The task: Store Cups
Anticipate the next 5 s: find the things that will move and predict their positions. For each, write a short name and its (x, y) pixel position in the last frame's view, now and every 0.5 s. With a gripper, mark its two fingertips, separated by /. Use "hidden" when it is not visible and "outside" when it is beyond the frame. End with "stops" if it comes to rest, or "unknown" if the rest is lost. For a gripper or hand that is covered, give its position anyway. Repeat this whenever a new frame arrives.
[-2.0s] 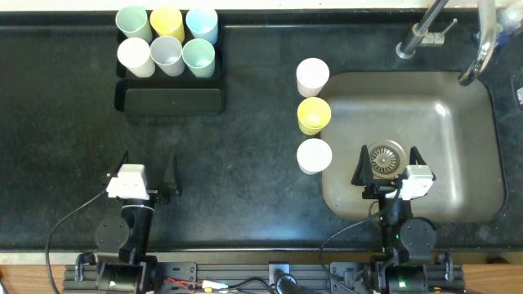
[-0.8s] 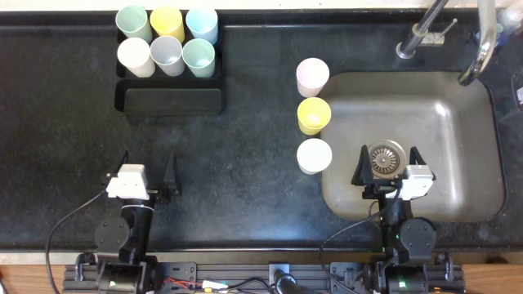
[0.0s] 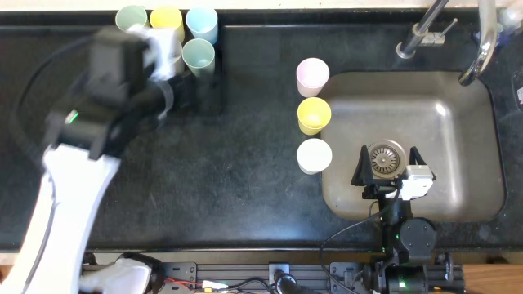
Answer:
pink cup: (312, 78) (312, 78) (312, 78) (312, 78) (312, 78) (312, 78) (312, 78) (299, 73) (133, 82) (120, 91) (114, 77)
robot's left gripper: (175, 81)/(218, 81) (253, 80)/(296, 90) (267, 67)/(312, 74) (282, 63)/(326, 64) (280, 71)/(322, 65) (276, 80)/(314, 71) (280, 80)/(312, 70) (284, 72)/(284, 72) (115, 96)/(115, 95) (102, 102)/(103, 102) (98, 87)/(99, 87)

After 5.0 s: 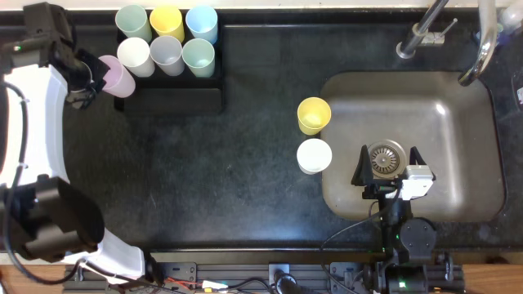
pink cup: (114, 77) (122, 80) (125, 84) (125, 89) (126, 93) hidden (126, 94) stops
yellow cup: (314, 116) (314, 116) (314, 116) (314, 116) (314, 116) (314, 116) (314, 116) (314, 116) (313, 116) (308, 114) (295, 107)
robot's left gripper: (98, 87)/(99, 87) (107, 90)/(107, 89) (111, 91)/(111, 91) (104, 99)/(119, 82) (106, 101)/(133, 72) (252, 101)/(295, 98) (280, 119)/(321, 118) (268, 111)/(308, 106) (270, 117)/(309, 112) (291, 110)/(291, 110) (285, 105)/(286, 105)

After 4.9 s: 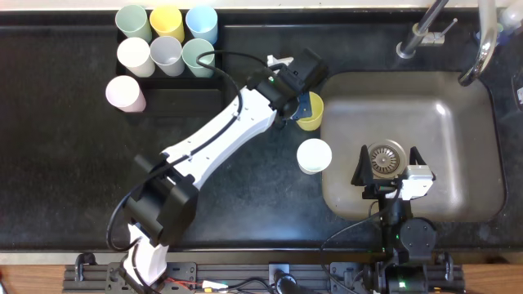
yellow cup: (307, 111) (246, 93) (184, 74) (170, 72) (167, 75) (165, 77) (165, 81) (165, 84) (166, 88) stops
robot's left gripper: (289, 107)/(289, 107) (239, 75)/(240, 74) (153, 78)/(154, 78) (142, 86)/(142, 86) (144, 84)/(144, 83) (147, 90)/(147, 90) (147, 93)/(147, 92) (147, 92)/(147, 92) (151, 98)/(152, 98) (138, 115)/(164, 86) (101, 162)/(130, 125)

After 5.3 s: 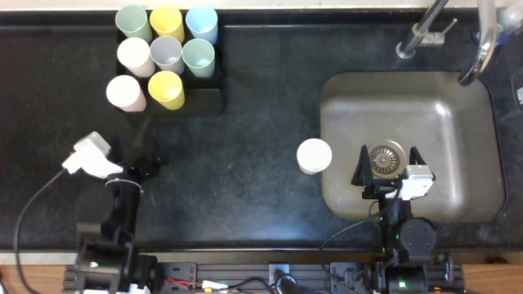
white cup: (314, 156) (314, 156) (314, 156) (314, 156) (314, 156) (314, 156) (314, 156) (314, 156) (314, 156) (314, 155) (315, 141)
robot's left gripper: (116, 134)/(148, 120) (124, 145)/(169, 148) (127, 150)/(172, 154) stops
robot's right gripper: (368, 148)/(413, 149) (368, 148)/(413, 149) (368, 148)/(413, 149) (368, 148)/(413, 149) (367, 148)/(412, 149) (372, 159)/(424, 157) (340, 179)/(383, 161) (322, 162)/(358, 141) (323, 153)/(358, 133) (322, 154)/(354, 135) (334, 145)/(334, 145)

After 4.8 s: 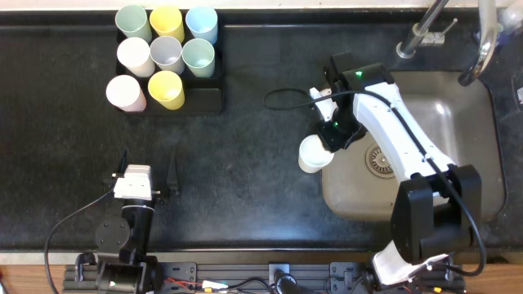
white cup: (315, 154) (315, 122) (231, 59) (213, 75) (207, 83) (207, 88) (208, 95) (203, 95) stops
robot's right gripper: (330, 149)/(343, 141) (334, 117)/(335, 117) (250, 53)/(250, 53) (225, 66)/(225, 66) (225, 79)/(225, 78) (221, 80)/(222, 79) (223, 87)/(223, 87) (211, 102)/(235, 72) (220, 70)/(249, 39) (377, 48)/(441, 38) (386, 130)/(440, 135)

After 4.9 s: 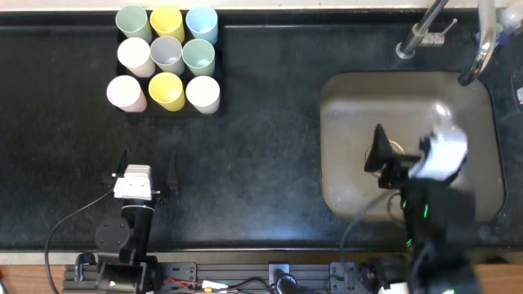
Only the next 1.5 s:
robot's right gripper: (382, 130)/(436, 134) (373, 141)/(421, 145) (369, 147)/(416, 151) (372, 146)/(419, 151)

